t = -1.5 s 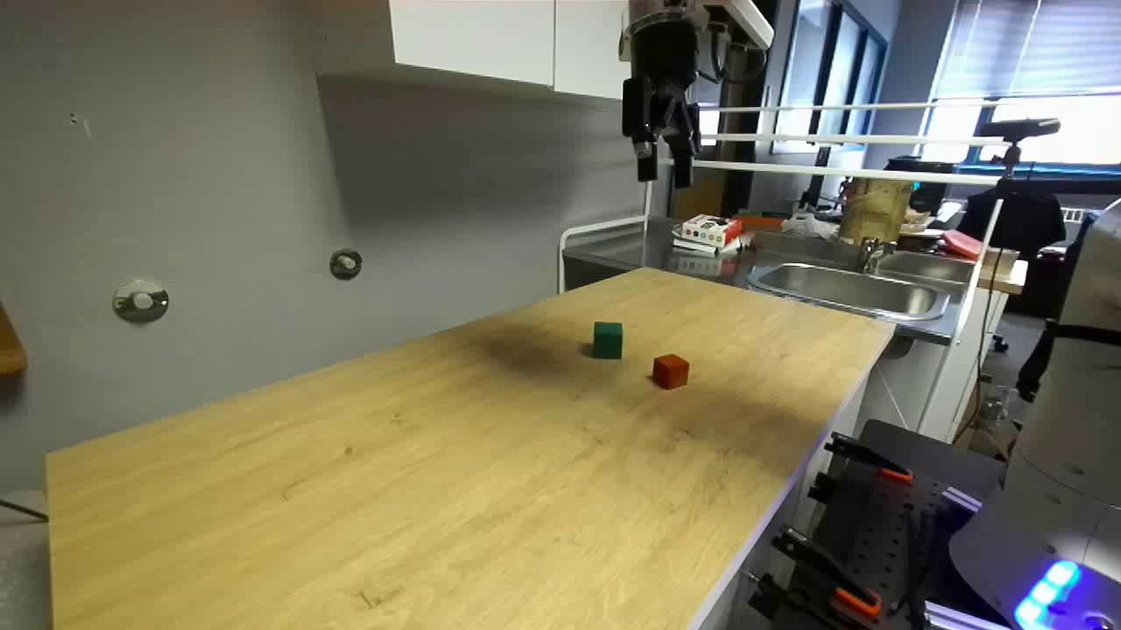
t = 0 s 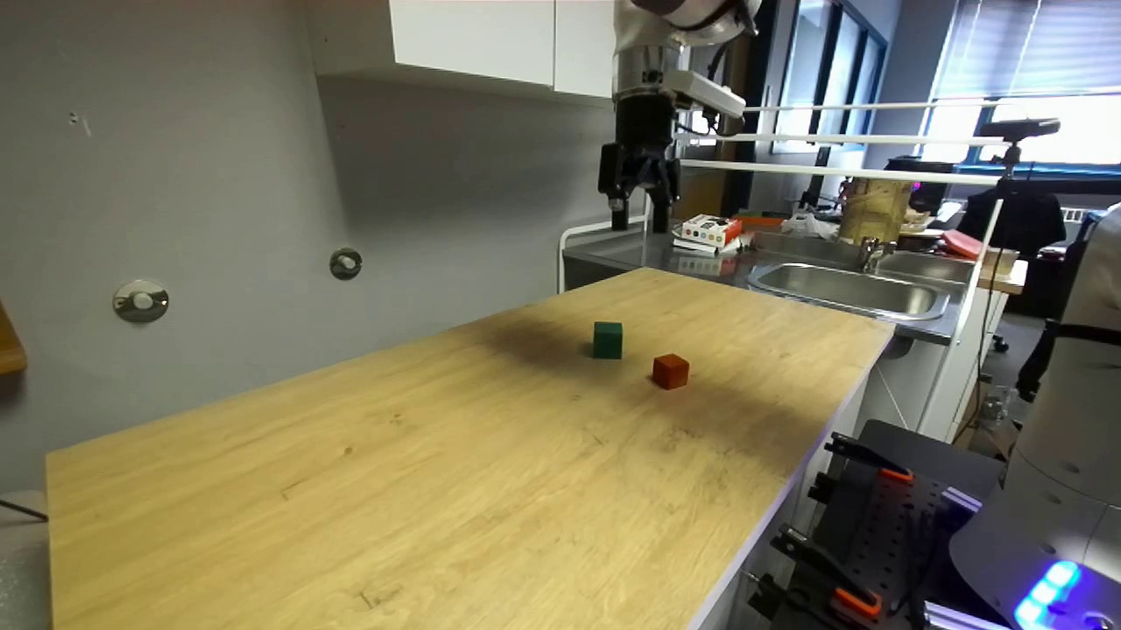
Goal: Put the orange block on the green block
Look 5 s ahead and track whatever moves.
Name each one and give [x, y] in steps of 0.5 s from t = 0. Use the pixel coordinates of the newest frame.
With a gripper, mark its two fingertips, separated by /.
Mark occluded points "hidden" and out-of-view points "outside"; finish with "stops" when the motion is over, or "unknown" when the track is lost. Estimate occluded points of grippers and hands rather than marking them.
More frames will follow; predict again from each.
orange block: [671, 371] [671, 371] [671, 371] [671, 371] [671, 371] [671, 371] [671, 371] [671, 371] [666, 361] [657, 319] [640, 281]
gripper: [659, 232]/[622, 231] [667, 302]/[626, 300] [692, 359]/[646, 355] [705, 371]/[657, 365] [705, 350]/[657, 346] [700, 341]/[651, 342] [690, 350]/[642, 353] [689, 373]/[649, 377] [679, 372]/[656, 374] [672, 326]/[650, 329] [650, 277]/[628, 281]

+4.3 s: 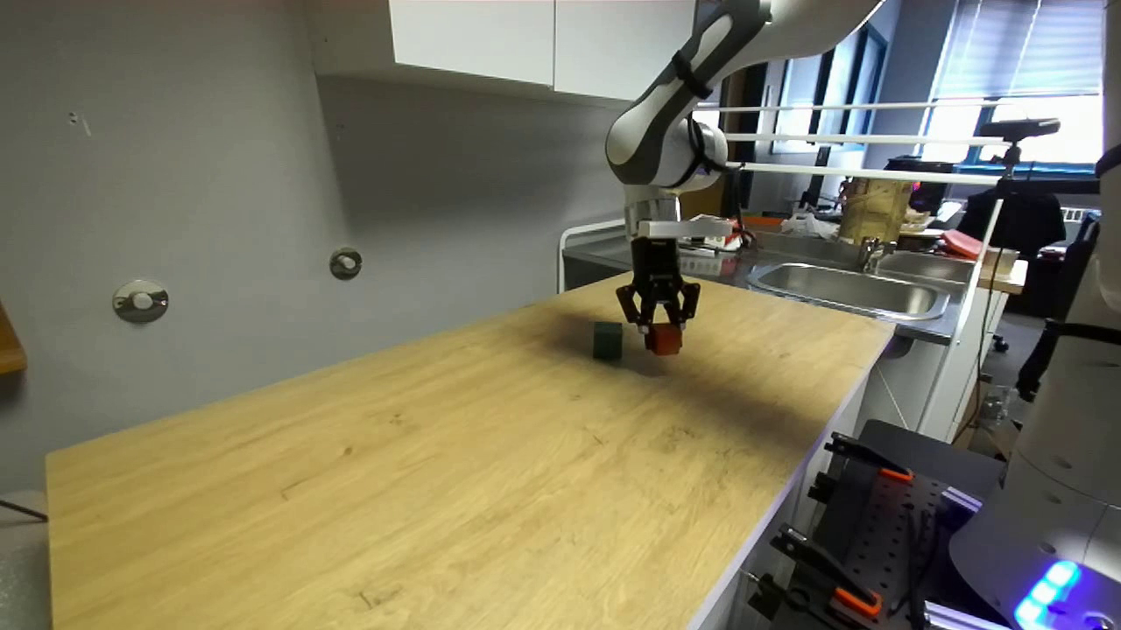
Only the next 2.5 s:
orange block: [662, 338] [646, 282] [630, 287] [614, 297] [603, 307] [603, 314]
gripper: [675, 346]/[653, 348] [658, 289]/[637, 293] [632, 272]/[611, 277] [619, 295]/[599, 301] [615, 312]/[595, 318] [615, 319]/[594, 325]

